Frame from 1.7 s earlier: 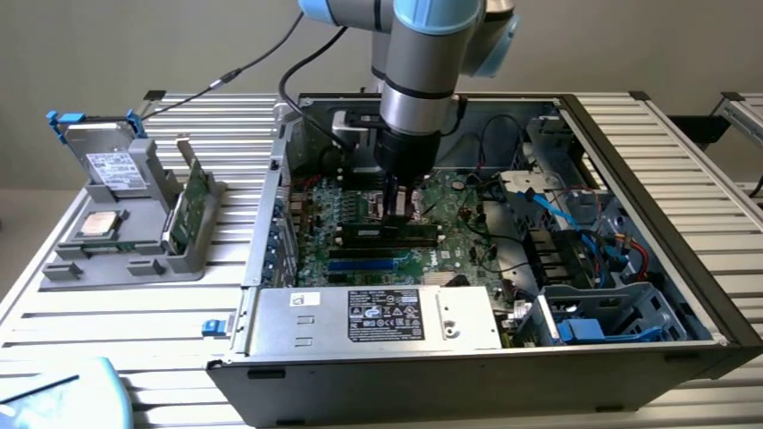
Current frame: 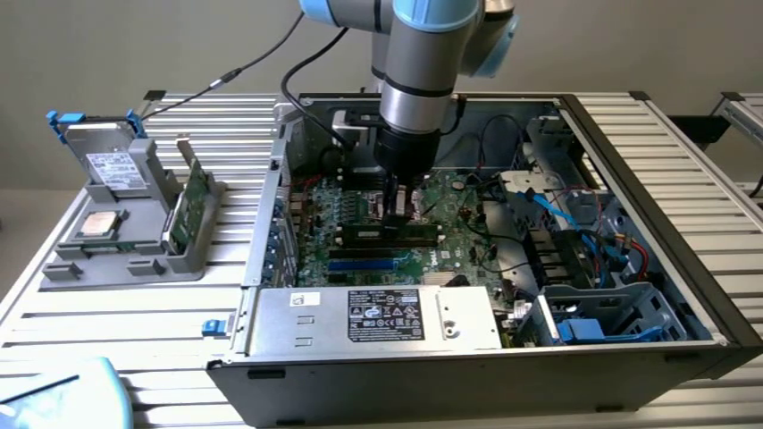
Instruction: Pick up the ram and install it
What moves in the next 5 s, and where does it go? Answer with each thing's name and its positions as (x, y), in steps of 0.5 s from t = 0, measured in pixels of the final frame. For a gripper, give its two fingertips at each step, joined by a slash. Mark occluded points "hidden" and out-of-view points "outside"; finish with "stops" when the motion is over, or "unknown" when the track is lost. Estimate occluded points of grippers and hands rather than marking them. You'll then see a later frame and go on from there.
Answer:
gripper: (387, 233)/(387, 235) (387, 233)/(387, 236) (387, 233)/(387, 236) (387, 233)/(387, 237) (386, 226)/(387, 242) (387, 216)/(387, 239) (387, 207)/(388, 231) (388, 199)/(389, 222) (388, 206)/(388, 218) (388, 210)/(388, 214) (388, 212)/(388, 212)

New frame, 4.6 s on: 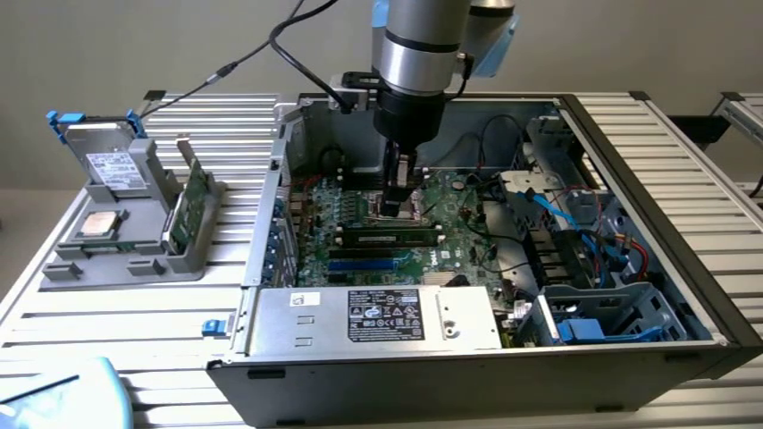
gripper: (388, 211)/(388, 213) (388, 212)/(388, 212) (388, 212)/(388, 212) (390, 211)/(390, 211) (397, 211)/(397, 211) (402, 214)/(402, 214) (405, 216)/(405, 216) (408, 218)/(408, 219) (411, 221)/(411, 221) (415, 224)/(415, 224) (415, 227)/(415, 227)

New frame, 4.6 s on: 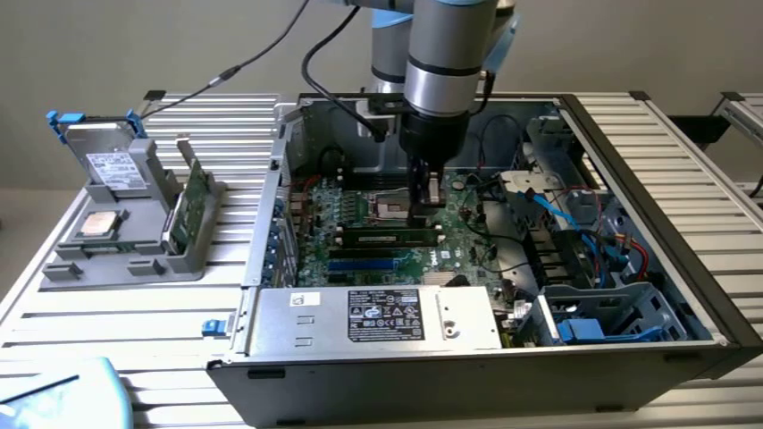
gripper: (415, 224)/(415, 225) (414, 228)/(414, 228) (414, 229)/(414, 229) (414, 230)/(414, 230) (414, 232)/(414, 232) (414, 229)/(414, 230) (412, 225)/(412, 225) (400, 225)/(400, 226) (390, 226)/(390, 226) (385, 226)/(385, 226) (384, 227)/(384, 227)

